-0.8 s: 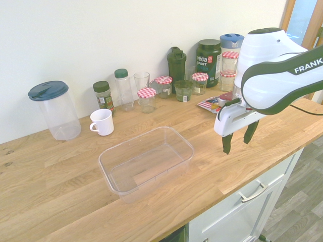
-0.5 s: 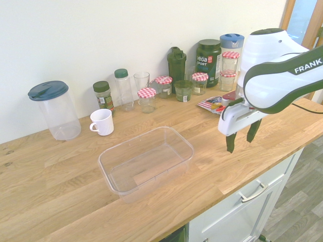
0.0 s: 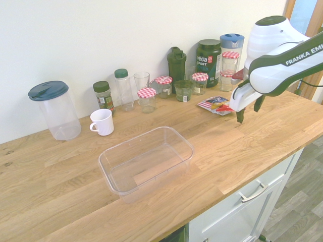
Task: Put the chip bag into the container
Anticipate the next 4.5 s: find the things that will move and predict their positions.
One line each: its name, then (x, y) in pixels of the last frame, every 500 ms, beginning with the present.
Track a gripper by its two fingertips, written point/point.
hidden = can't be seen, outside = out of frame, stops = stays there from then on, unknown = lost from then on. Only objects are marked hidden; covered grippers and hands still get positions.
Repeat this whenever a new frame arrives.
chip bag: (217, 105) (218, 105) (219, 105) (221, 106) (218, 106) (215, 106) (194, 109) (159, 114) (148, 131) (140, 149)
robot gripper: (240, 123)/(256, 111) (231, 122)/(244, 109) (222, 120)/(233, 107) (221, 116)/(229, 108) (218, 109)/(223, 103) (214, 101)/(218, 98) (189, 100)/(191, 98) (144, 104)/(147, 102) (133, 119)/(136, 116) (124, 135)/(127, 132)

